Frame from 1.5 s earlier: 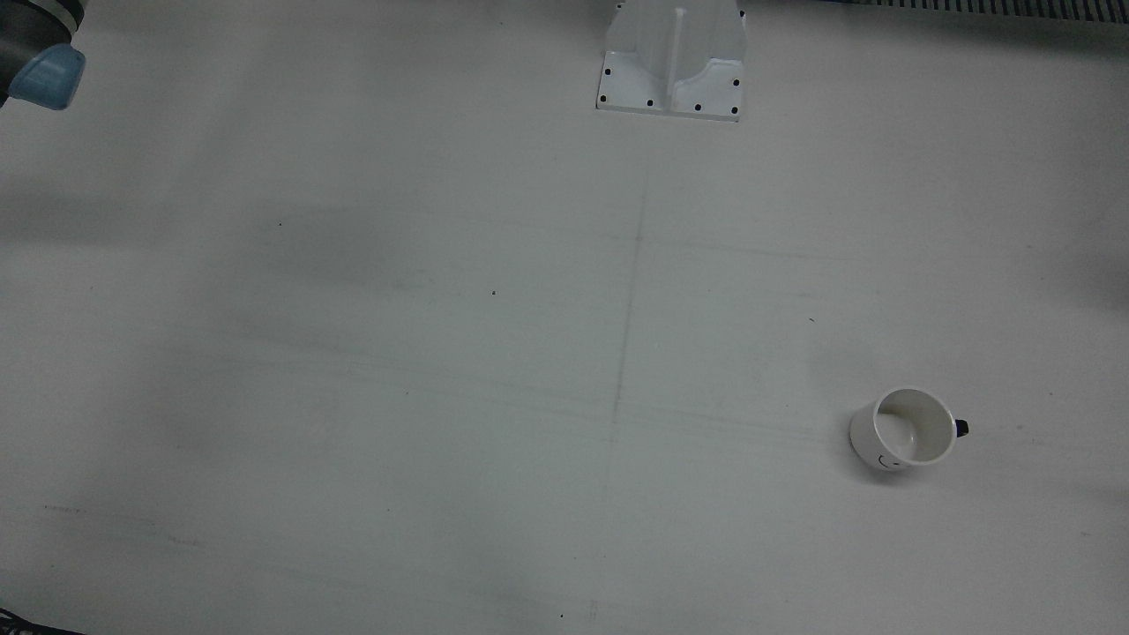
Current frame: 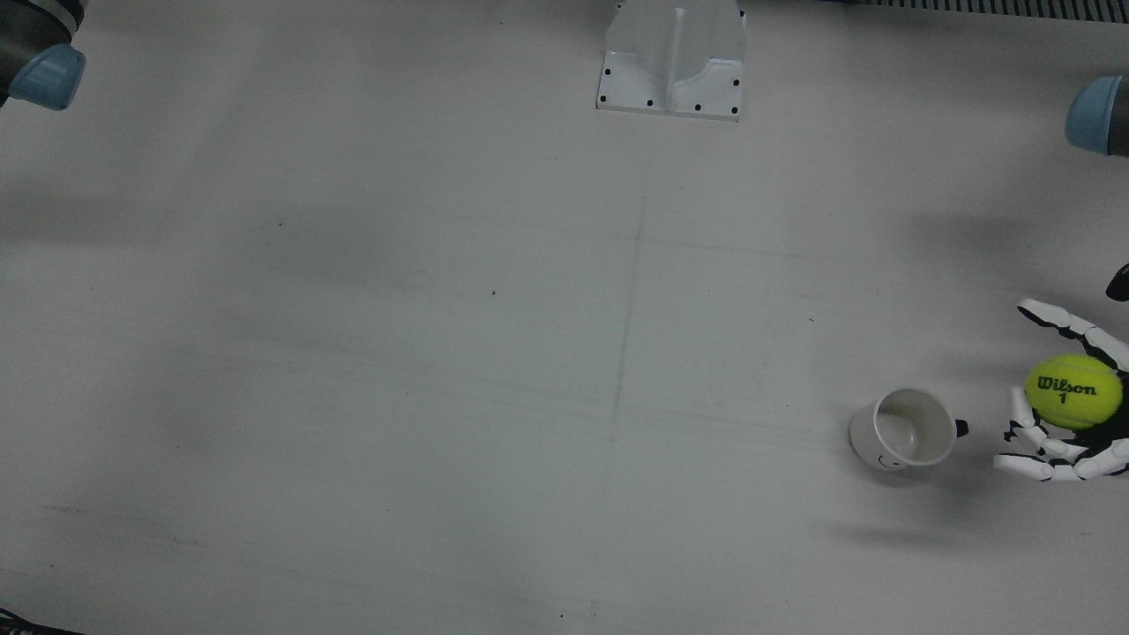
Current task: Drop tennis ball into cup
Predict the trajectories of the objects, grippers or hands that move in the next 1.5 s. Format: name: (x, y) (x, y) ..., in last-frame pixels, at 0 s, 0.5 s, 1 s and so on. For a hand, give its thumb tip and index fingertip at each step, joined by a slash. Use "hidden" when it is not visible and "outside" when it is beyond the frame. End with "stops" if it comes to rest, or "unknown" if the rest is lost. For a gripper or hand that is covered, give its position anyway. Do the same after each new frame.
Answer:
yellow tennis ball: (1073, 392) (1021, 397) (966, 415) (910, 434)
robot hand: (1020, 307)/(995, 460) (978, 331)/(956, 487) (986, 346)/(978, 531) (993, 362)/(1000, 575)

